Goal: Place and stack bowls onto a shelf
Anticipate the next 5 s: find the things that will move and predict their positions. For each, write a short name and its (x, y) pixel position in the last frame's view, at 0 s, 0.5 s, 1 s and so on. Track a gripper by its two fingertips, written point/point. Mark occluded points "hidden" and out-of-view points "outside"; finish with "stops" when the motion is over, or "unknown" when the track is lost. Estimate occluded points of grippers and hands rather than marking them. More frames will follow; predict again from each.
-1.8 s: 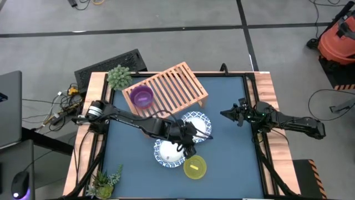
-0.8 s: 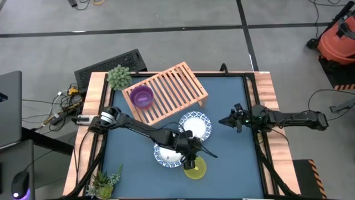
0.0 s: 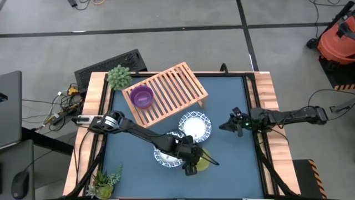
yellow translucent bowl: (199, 159) (199, 159) (197, 160) (198, 159) (185, 142) (161, 115) (138, 87) (142, 92) (143, 95) stops
robot's left gripper: (198, 155)/(198, 161) (193, 146)/(195, 151) (193, 150)/(194, 154) (197, 151)/(197, 151) (184, 125)/(184, 125) (144, 72)/(144, 72) (129, 83)/(129, 83) (134, 90)/(134, 90) (134, 91)/(134, 91) (132, 90)/(138, 92) (144, 110)/(147, 117)

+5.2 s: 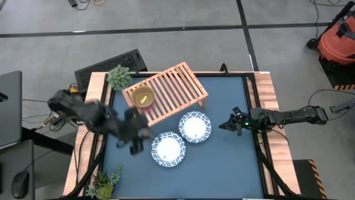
blue-and-white patterned bowl: (168, 149) (168, 149) (168, 149) (168, 149) (168, 149) (167, 149) (169, 149) (175, 148) (187, 131) (189, 82) (184, 79)
robot's left gripper: (149, 129)/(151, 137) (159, 152)/(158, 161) (160, 160)/(157, 168) (160, 158)/(157, 165) (160, 160)/(158, 165) (159, 161)/(158, 164) (161, 163)/(161, 165) (165, 163)/(164, 165) (177, 146)/(176, 147) (183, 99)/(183, 100) (179, 84)/(179, 84)

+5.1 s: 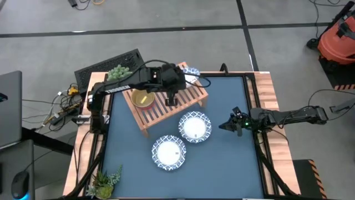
blue-and-white patterned bowl: (183, 79) (177, 81) (175, 82) stops
blue-and-white patterned bowl: (169, 152) (169, 152) (169, 152) (169, 152) (169, 152) (169, 152) (169, 152) (169, 152) (172, 150) (182, 144) (191, 139)
robot's left gripper: (178, 85)/(178, 85) (174, 89)/(174, 89) (174, 87)/(174, 93) (175, 111)/(174, 120) (164, 152)/(161, 160) (163, 163)/(161, 170) (166, 164)/(163, 171) (167, 164)/(164, 171) (166, 167)/(165, 169) (168, 176)/(168, 176) (175, 163)/(175, 163)

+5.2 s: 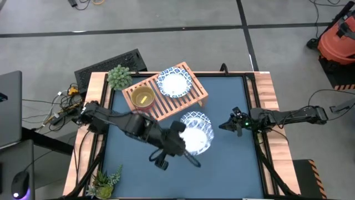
blue-and-white patterned bowl: (195, 137) (188, 116) (182, 96) (176, 81) stops
robot's left gripper: (184, 152)/(184, 152) (188, 96)/(188, 96) (176, 85)/(176, 85) (177, 94)/(177, 94) (177, 93)/(177, 93) (177, 92)/(177, 96) (189, 98)/(189, 104) (192, 123)/(190, 129) (189, 133)/(187, 139) stops

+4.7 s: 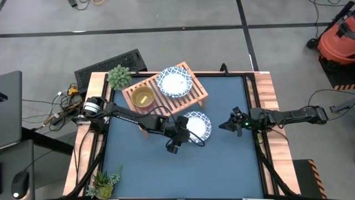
blue-and-white patterned bowl: (195, 127) (195, 127) (195, 127) (194, 126) (192, 126) (196, 131) (206, 132) (210, 120) (189, 81) (173, 71) (171, 77)
robot's left gripper: (189, 136)/(187, 141) (189, 135)/(187, 140) (188, 136)/(186, 141) (186, 138)/(186, 140) (186, 139)/(186, 139) (194, 138)/(194, 138) (199, 137)/(199, 137) (205, 126)/(205, 126) (187, 89)/(187, 89) (179, 79)/(179, 79) (179, 86)/(179, 86)

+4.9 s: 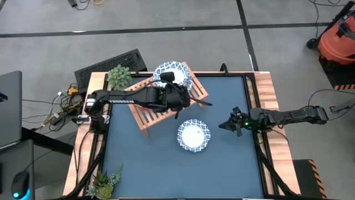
robot's left gripper: (179, 84)/(179, 84) (179, 87)/(179, 87) (182, 91)/(182, 93) (187, 92)/(188, 98) (197, 116)/(196, 123) (198, 140)/(196, 145) (198, 148)/(196, 154) (194, 149)/(192, 154) (193, 147)/(192, 152) (193, 149)/(193, 149) (194, 146)/(194, 146)

